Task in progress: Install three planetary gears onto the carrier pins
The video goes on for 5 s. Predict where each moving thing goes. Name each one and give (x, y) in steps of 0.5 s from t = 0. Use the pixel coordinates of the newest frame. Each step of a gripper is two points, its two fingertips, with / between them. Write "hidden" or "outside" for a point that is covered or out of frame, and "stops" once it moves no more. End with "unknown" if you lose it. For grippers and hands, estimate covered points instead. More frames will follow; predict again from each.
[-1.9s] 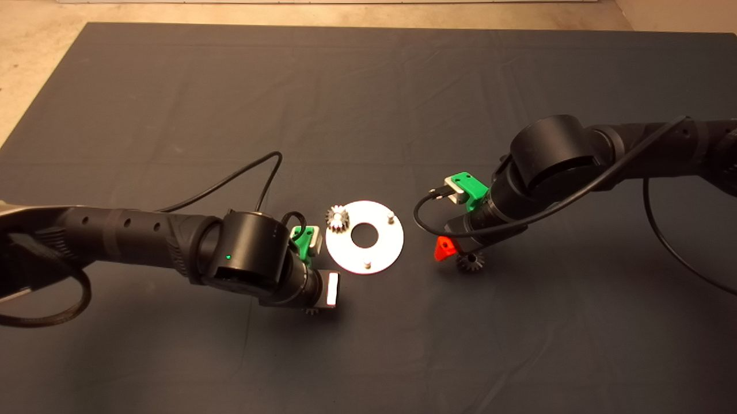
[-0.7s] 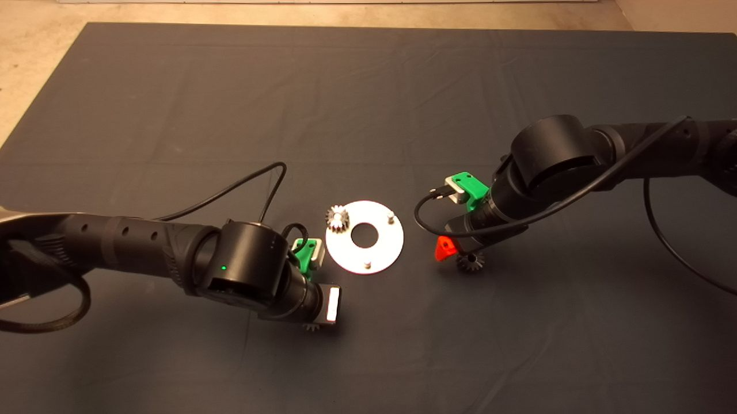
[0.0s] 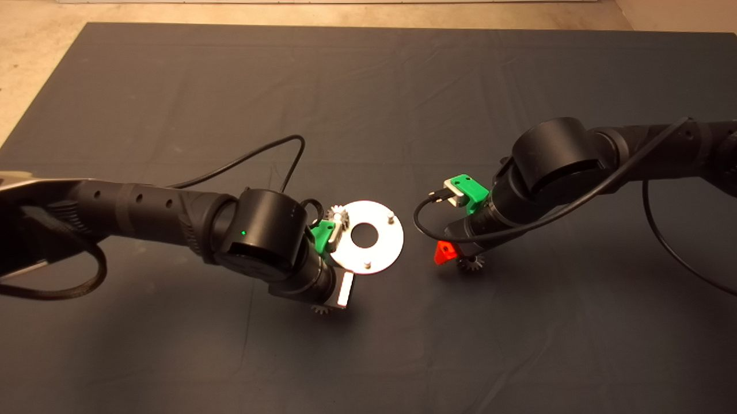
small metal gear: (321, 305) (330, 288) (337, 268) (346, 257) (355, 256) (360, 258) (363, 259) (363, 257) (363, 258) stops
robot's left gripper: (318, 298)/(336, 301) (328, 282)/(345, 286) (336, 261)/(353, 267) (340, 248)/(358, 254) (352, 249)/(369, 256) (357, 250)/(374, 257) (359, 252)/(376, 259) (360, 250)/(377, 257) (362, 250)/(378, 256) stops
robot's right gripper: (441, 259)/(487, 241) (447, 260)/(492, 242) (454, 261)/(500, 243) stops

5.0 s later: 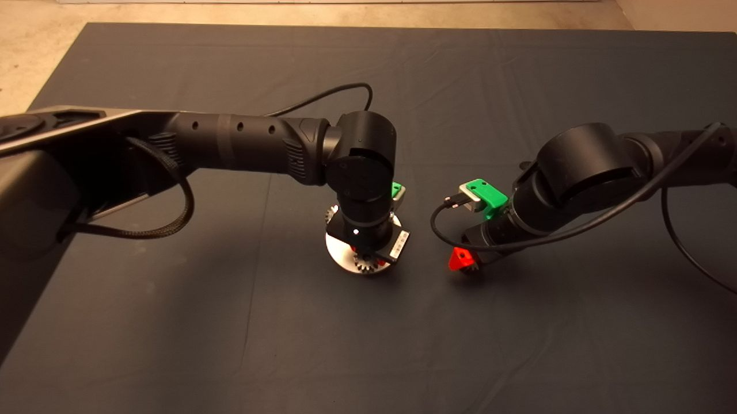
robot's left gripper: (364, 255)/(380, 262) (362, 255)/(381, 262) (362, 257)/(386, 267) (292, 249)/(322, 254) (217, 290)/(252, 289) (163, 325)/(203, 321) (154, 335)/(194, 331) (148, 339)/(189, 334) (148, 341)/(188, 337) stops
robot's right gripper: (456, 264)/(501, 246) (456, 264)/(501, 246) (456, 264)/(501, 246) (455, 266)/(500, 247) (453, 270)/(497, 249) (454, 266)/(496, 245) (455, 270)/(496, 249) (455, 273)/(494, 254) (457, 271)/(492, 253) (455, 267)/(486, 251) (456, 270)/(483, 255)

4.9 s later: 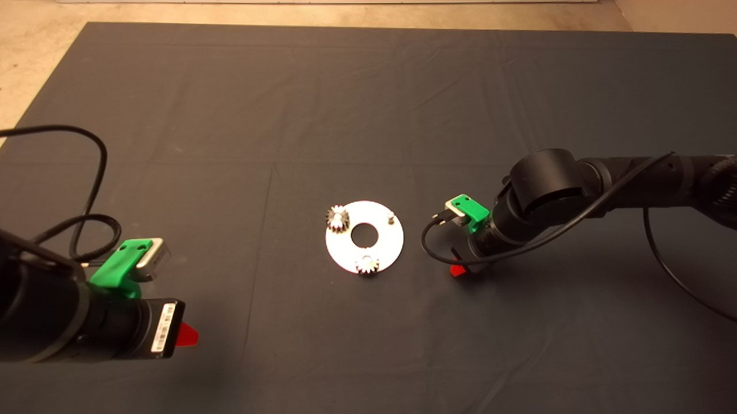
small metal gear: (471, 261) (471, 261) (471, 261) (471, 261) (462, 253) (437, 233) (409, 221) (398, 214) (394, 212) stops
robot's left gripper: (147, 345)/(188, 342) (146, 347)/(188, 344) (146, 348)/(188, 344) (146, 352)/(187, 348) (146, 354)/(187, 350) (145, 356)/(187, 352) (145, 357)/(186, 353) (143, 361)/(185, 357) stops
robot's right gripper: (456, 270)/(483, 256) (458, 267)/(480, 255) (460, 265)/(478, 255) (461, 265)/(477, 256) (459, 265)/(475, 256) (426, 232)/(443, 221) (405, 221)/(421, 211) (390, 212)/(408, 203) (386, 211)/(404, 203) (384, 211)/(402, 203) (383, 218)/(401, 210)

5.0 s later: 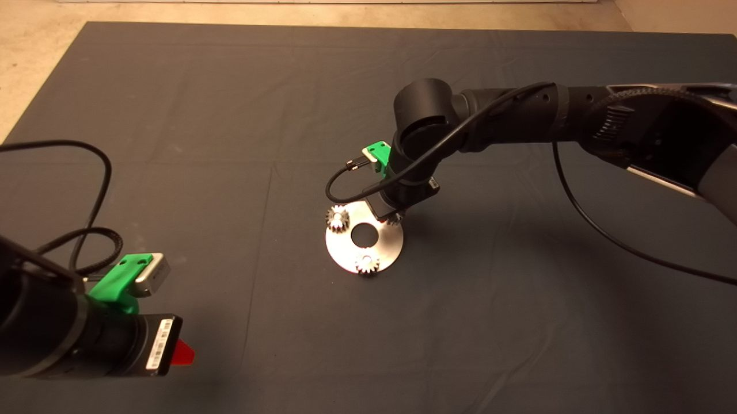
robot's left gripper: (141, 365)/(183, 361) (141, 366)/(183, 362) (141, 366)/(183, 362) (141, 366)/(183, 362) (141, 366)/(183, 362) (141, 368)/(183, 364) (141, 369)/(183, 365) (146, 368)/(191, 365) (157, 367)/(212, 367) (165, 369)/(229, 370) (174, 375)/(247, 374)
robot's right gripper: (383, 218)/(401, 210) (383, 219)/(400, 211) (383, 219)/(400, 211) (383, 218)/(400, 210) (383, 218)/(401, 211) (383, 218)/(401, 210) (383, 218)/(406, 207) (436, 240)/(467, 226) (545, 297)/(592, 288) (551, 309)/(608, 304) (550, 316)/(614, 311)

